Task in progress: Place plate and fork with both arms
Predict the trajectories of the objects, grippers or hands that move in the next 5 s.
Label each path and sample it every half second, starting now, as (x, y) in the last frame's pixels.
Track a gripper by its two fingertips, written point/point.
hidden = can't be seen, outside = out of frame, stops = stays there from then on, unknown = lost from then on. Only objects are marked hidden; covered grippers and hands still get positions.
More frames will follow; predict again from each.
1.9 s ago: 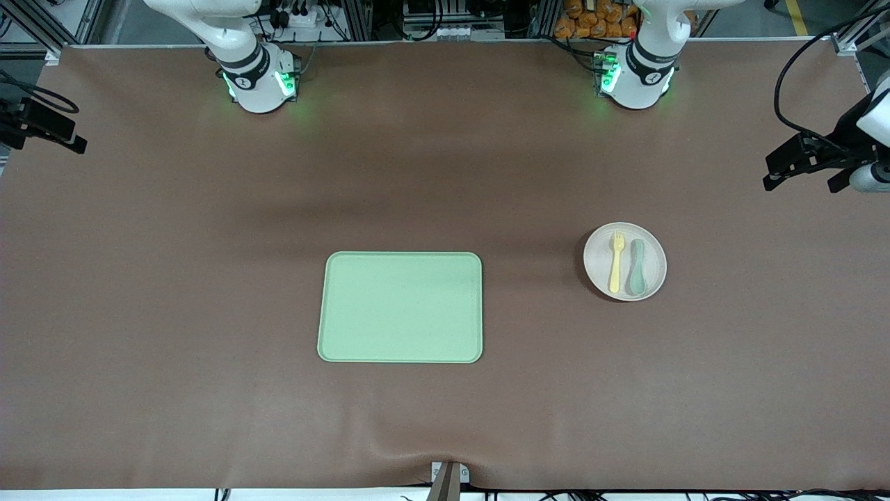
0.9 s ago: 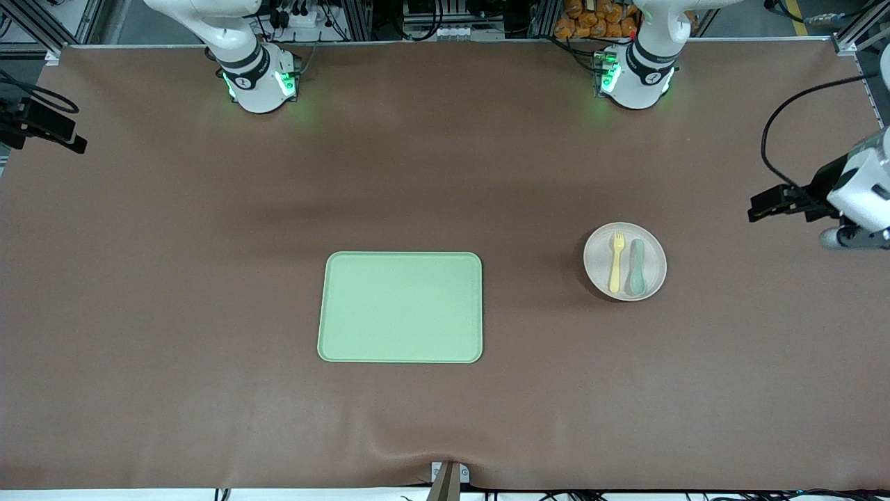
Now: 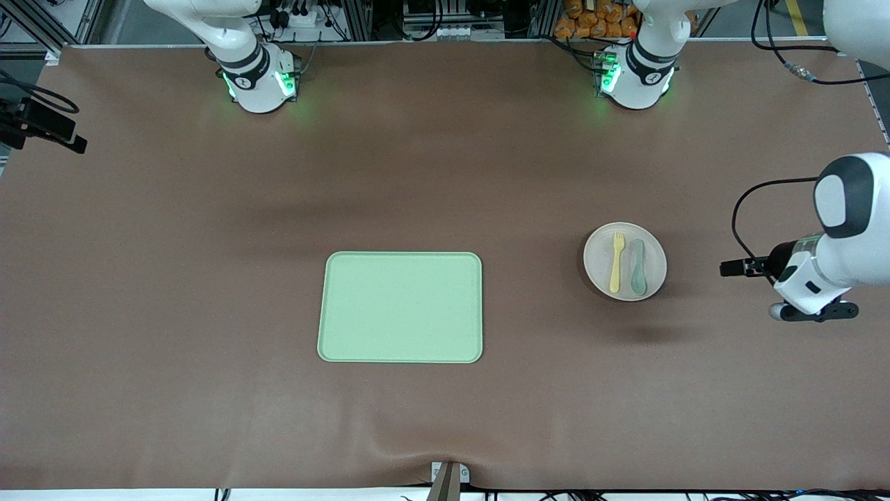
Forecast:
beige round plate: (624, 262) (624, 262) (624, 262) (624, 262) (624, 262) (624, 262) (624, 262) (624, 262) (624, 263) (618, 267) (586, 271)
yellow fork: (616, 263) (616, 263) (616, 263) (616, 263) (616, 263) (616, 263) (616, 263) (616, 263) (616, 263) (611, 268) (580, 273)
grey-green spoon: (638, 267) (638, 267) (638, 267) (638, 267) (638, 267) (638, 267) (638, 267) (638, 267) (638, 268) (633, 273) (603, 277)
robot's left gripper: (724, 271)/(767, 268) (699, 277)/(739, 275) (668, 269)/(704, 271) (659, 264)/(691, 267) (657, 266)/(680, 269) (654, 266)/(669, 269) (658, 267)/(669, 269) (658, 267)/(663, 268) (660, 268)/(662, 268) (657, 272)/(658, 272) (645, 274)/(646, 274)

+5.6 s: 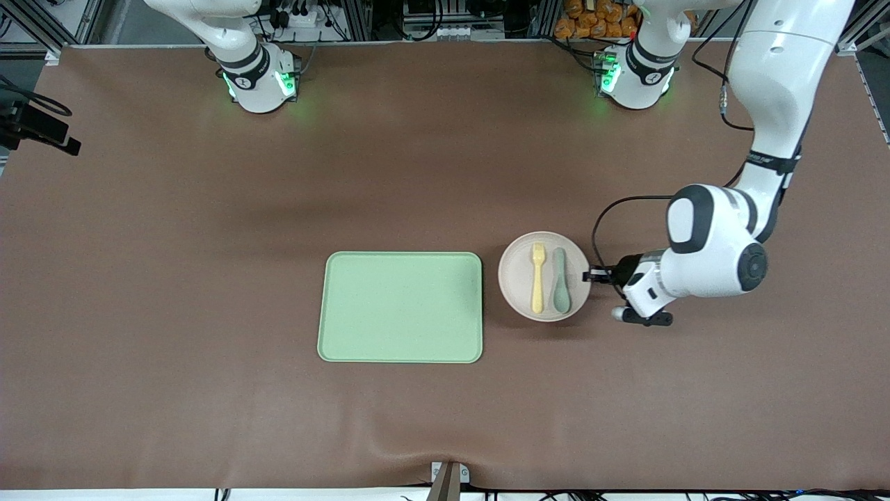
beige round plate: (544, 277) (491, 290) (441, 304) (420, 307) (411, 306) stops
yellow fork: (538, 278) (485, 292) (437, 307) (418, 310) (409, 308) stops
grey-green spoon: (562, 281) (508, 293) (458, 305) (437, 307) (427, 306) stops
robot's left gripper: (585, 277)/(587, 277) (527, 288)/(529, 288) (480, 297)/(481, 297) (456, 298)/(458, 298) (445, 297)/(447, 297) (442, 298)/(453, 298) (431, 302)/(465, 302) (460, 315)/(499, 314) (529, 331)/(572, 328) (616, 339)/(662, 342) (690, 301)/(742, 304)

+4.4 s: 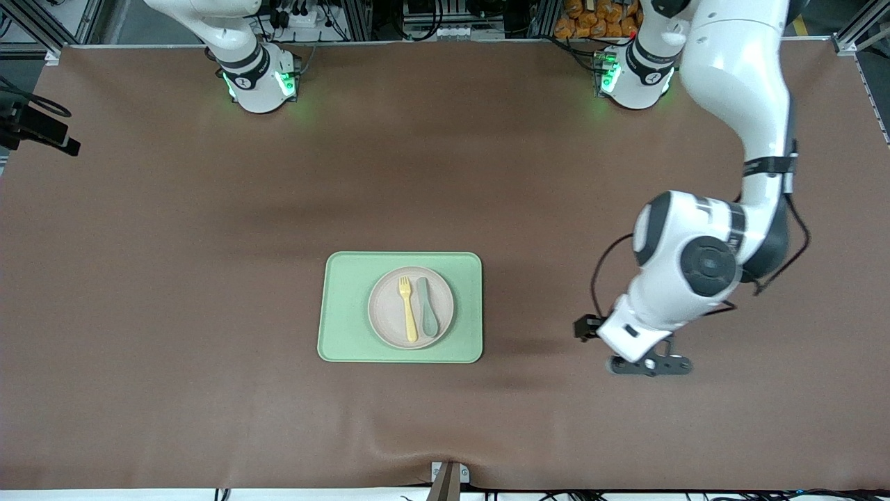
robot's left gripper: (586, 338)/(631, 338) (673, 320)/(723, 323) (736, 245)/(795, 248) (780, 189)/(843, 193) (792, 185)/(856, 189) (791, 185)/(855, 189) (788, 184)/(853, 189) (786, 186)/(850, 189) (784, 188)/(847, 190) (782, 190)/(845, 191) (779, 192)/(840, 194)
robot's right gripper: (20, 145)/(76, 150) (20, 145)/(76, 150) (30, 147)/(86, 150) (80, 159)/(135, 156) (143, 174)/(194, 166) (247, 226)/(292, 211) (336, 287)/(376, 271) (350, 292)/(388, 283) (362, 295)/(399, 283) (370, 304)/(405, 288) (383, 300)/(415, 282)

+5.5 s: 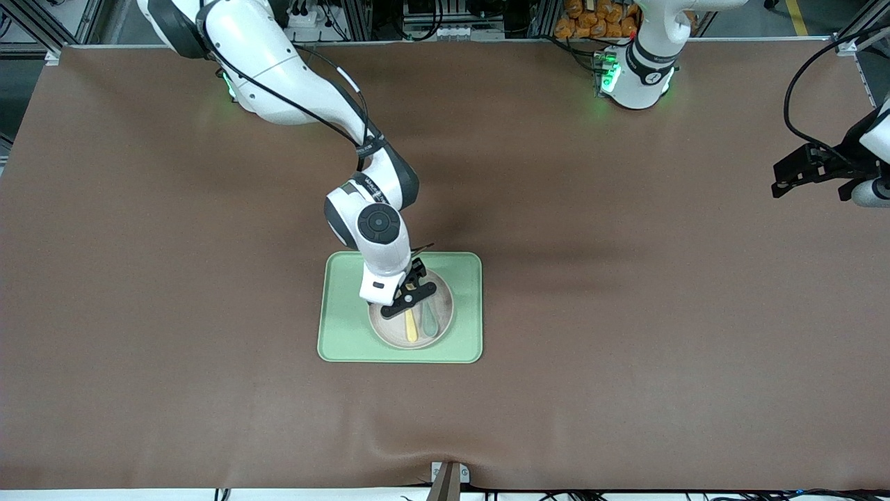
yellow fork: (409, 309) (409, 309) (405, 316) (405, 316) (382, 318) (358, 319) (339, 317) stops
robot's right gripper: (382, 300)/(413, 284) (386, 304)/(413, 289) (392, 304)/(403, 298) (393, 303)/(404, 298) (398, 289)/(409, 284) (366, 300)/(378, 297) (335, 298)/(347, 297) (336, 296)/(348, 295) (339, 297)/(350, 296) (332, 296)/(358, 294) (285, 306)/(324, 306)

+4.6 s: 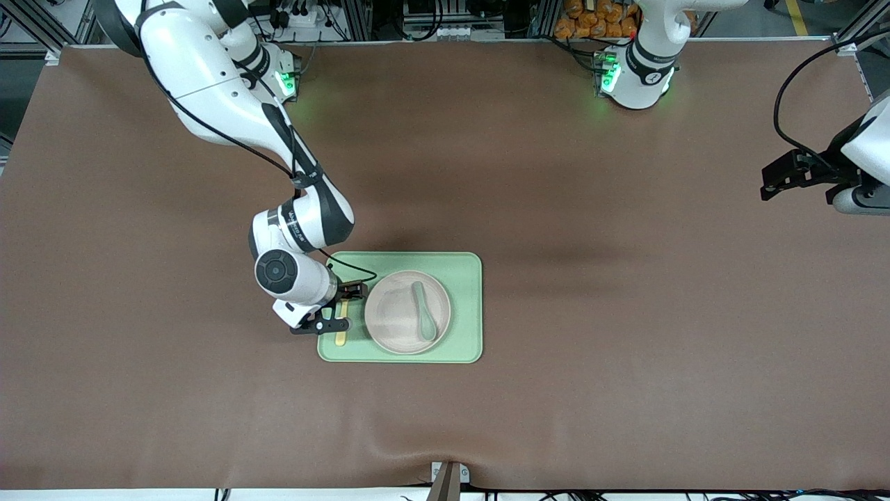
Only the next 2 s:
robot's right gripper: (329, 297)/(359, 294) (272, 305)/(311, 306) (143, 255)/(188, 255) (72, 180)/(123, 181) (47, 154)/(103, 157)

